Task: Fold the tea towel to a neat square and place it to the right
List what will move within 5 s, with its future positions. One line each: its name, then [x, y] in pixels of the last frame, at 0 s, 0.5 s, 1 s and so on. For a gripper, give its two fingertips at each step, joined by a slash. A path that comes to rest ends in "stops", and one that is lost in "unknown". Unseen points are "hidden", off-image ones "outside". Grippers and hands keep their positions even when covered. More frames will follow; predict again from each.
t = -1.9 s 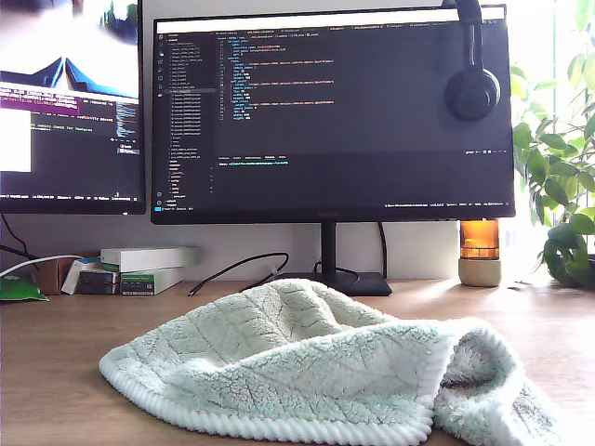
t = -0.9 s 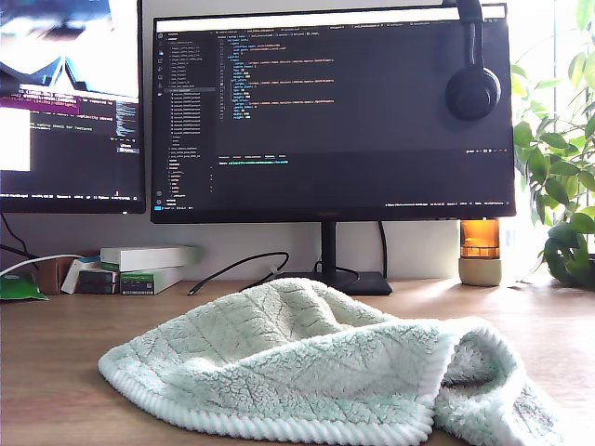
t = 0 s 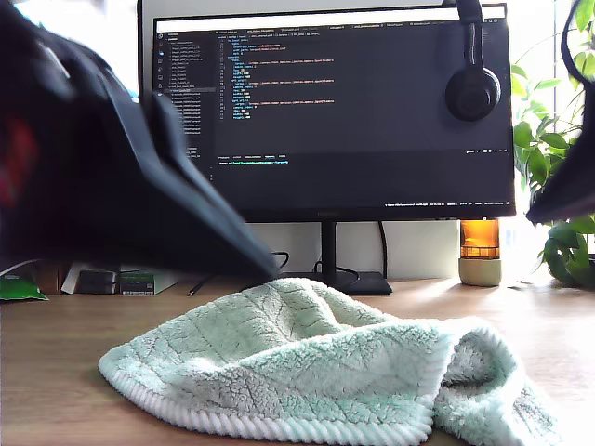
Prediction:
mint green tea towel: [325, 364] [325, 364] [325, 364] [326, 363] [326, 361] [327, 359] [318, 363] [303, 375] [270, 387] [245, 391] [236, 391]
left gripper: [273, 279]/[278, 270] [315, 343]/[315, 324] [356, 407]/[352, 378] [372, 439]/[367, 405] [350, 421]/[349, 394] [327, 404]/[331, 383] [229, 426]/[240, 419] [134, 444]/[151, 444] [44, 444]/[58, 444] [0, 436]/[9, 434] [0, 419]/[5, 415]
right gripper: [534, 223]/[527, 216] [535, 226]/[527, 217] [536, 228]/[526, 218] [539, 234]/[529, 224] [546, 246]/[535, 236] [552, 258]/[542, 247] [553, 301]/[540, 289] [517, 330]/[503, 319] [460, 328]/[449, 318] [423, 346]/[414, 337] [399, 383]/[389, 373]

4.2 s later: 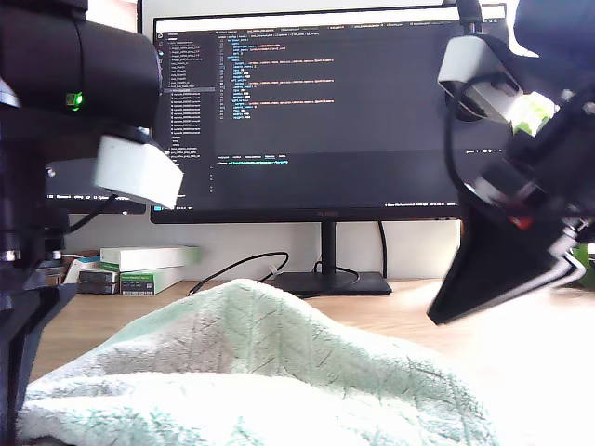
mint green tea towel: [251, 390] [242, 391] [232, 392] [225, 392] [225, 392] [225, 392] [225, 392] [228, 388] [233, 377] [229, 370] [224, 367]
left gripper: [0, 444]/[11, 444] [0, 429]/[7, 427] [0, 413]/[3, 408] [0, 390]/[0, 383] [53, 349]/[59, 344] [96, 303]/[104, 298] [100, 321]/[109, 317] [116, 361]/[125, 356] [149, 342]/[158, 336] [168, 320]/[176, 312] [160, 295]/[167, 288]
right gripper: [438, 324]/[429, 315] [414, 361]/[404, 351] [389, 397]/[379, 387] [367, 427]/[358, 416] [367, 427]/[358, 416] [318, 325]/[311, 317] [335, 339]/[327, 332] [330, 365]/[321, 360] [345, 347]/[337, 341] [339, 338]/[332, 332] [331, 322]/[324, 316]

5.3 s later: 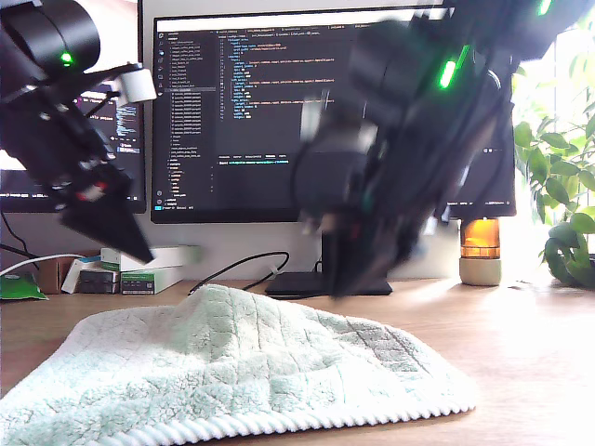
mint green tea towel: [225, 368] [225, 368] [225, 368] [225, 368] [225, 368] [225, 368] [223, 370] [227, 366] [220, 346] [215, 329] [211, 313]
left gripper: [146, 262]/[152, 257] [132, 163]/[139, 157] [69, 188]/[75, 180] outside [15, 422]/[27, 417] [45, 443]/[56, 437] [11, 444]/[31, 439] [79, 345]/[92, 329] [110, 281]/[121, 267] [120, 248]/[130, 236] [127, 222]/[136, 212]
right gripper: [338, 298]/[333, 293] [366, 240]/[359, 234] [406, 235]/[400, 229] [406, 270]/[396, 260] [397, 280]/[384, 267] [397, 281]/[383, 269] [395, 295]/[374, 272] [418, 372]/[395, 347] [419, 424]/[398, 392] [419, 420]/[402, 393] [419, 403]/[406, 383]

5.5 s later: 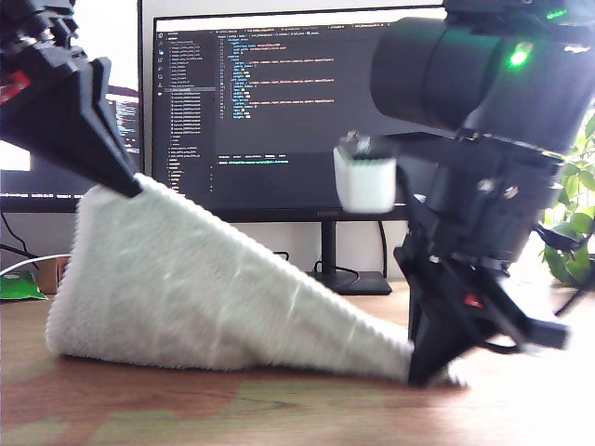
mint green tea towel: [206, 297] [209, 256] [227, 202] [251, 179] [258, 200] [261, 219] [271, 238] [272, 253] [257, 326] [249, 372] [249, 372]
left gripper: [133, 196]/[141, 188] [135, 159]/[142, 152] [152, 89]/[159, 83] [168, 60]/[173, 54] [164, 92]/[170, 85] [164, 121]/[170, 114] [160, 135]/[167, 128] [134, 142]/[143, 135] [94, 156]/[106, 151] [87, 165]/[99, 159] [108, 130]/[116, 124]
right gripper: [418, 386]/[411, 374] [379, 245]/[372, 238] [368, 152]/[356, 146] [374, 114]/[356, 106] [367, 130]/[356, 121] [384, 170]/[378, 163] [416, 198]/[409, 190] [428, 210]/[421, 200] [428, 211]/[416, 200] [415, 212]/[397, 202] [376, 197]/[365, 190]

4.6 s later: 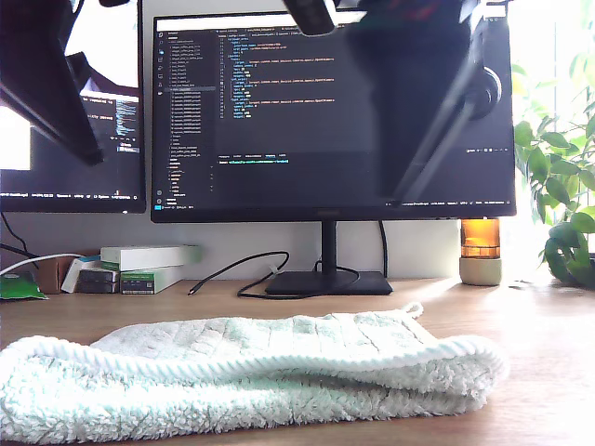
mint green tea towel: [249, 372] [249, 372] [249, 372] [249, 372] [249, 372] [249, 372] [249, 372] [249, 372] [249, 372] [252, 375] [268, 390]
left gripper: [92, 164]/[102, 158] [112, 122]/[119, 115] [77, 120]/[84, 113] [28, 143]/[35, 136] [29, 257]/[39, 248] [36, 357]/[50, 345] [50, 359]/[63, 347] [57, 357]/[70, 346] [58, 355]/[72, 344] [54, 356]/[66, 344] [33, 360]/[41, 348]
right gripper: [409, 213]/[390, 203] [367, 193]/[359, 187] [358, 79]/[351, 73] [443, 149]/[435, 141] [445, 195]/[435, 187] [441, 242]/[429, 231] [452, 302]/[437, 282] [462, 352]/[442, 321] [464, 376]/[443, 339] [475, 402]/[459, 354] [521, 408]/[512, 370]

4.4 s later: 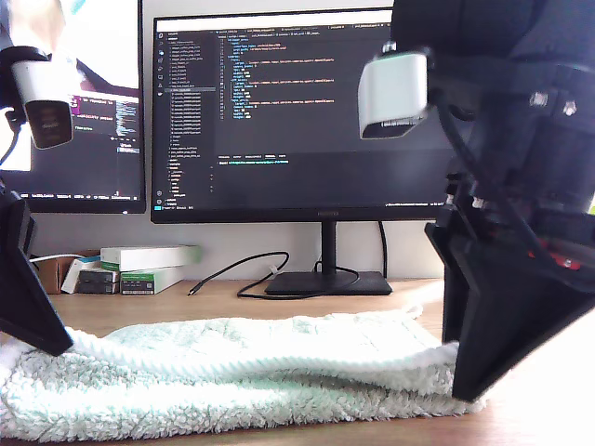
mint green tea towel: [249, 372] [265, 387] [280, 402] [293, 409] [293, 387] [293, 364] [290, 374] [293, 367] stops
left gripper: [58, 355]/[72, 344] [37, 359]/[46, 347] [16, 364]/[20, 350] [9, 360]/[11, 346] [57, 322]/[63, 312] [104, 285]/[116, 278] [121, 311]/[131, 304] [130, 324]/[141, 319] stops
right gripper: [466, 400]/[449, 351] [512, 407]/[501, 367] [558, 413]/[553, 382] [586, 409]/[585, 387] [542, 363]/[536, 348] [498, 318]/[487, 308] [494, 352]/[483, 344] [473, 327]/[465, 319] [466, 332]/[458, 324] [460, 337]/[451, 329] [450, 341]/[446, 333]

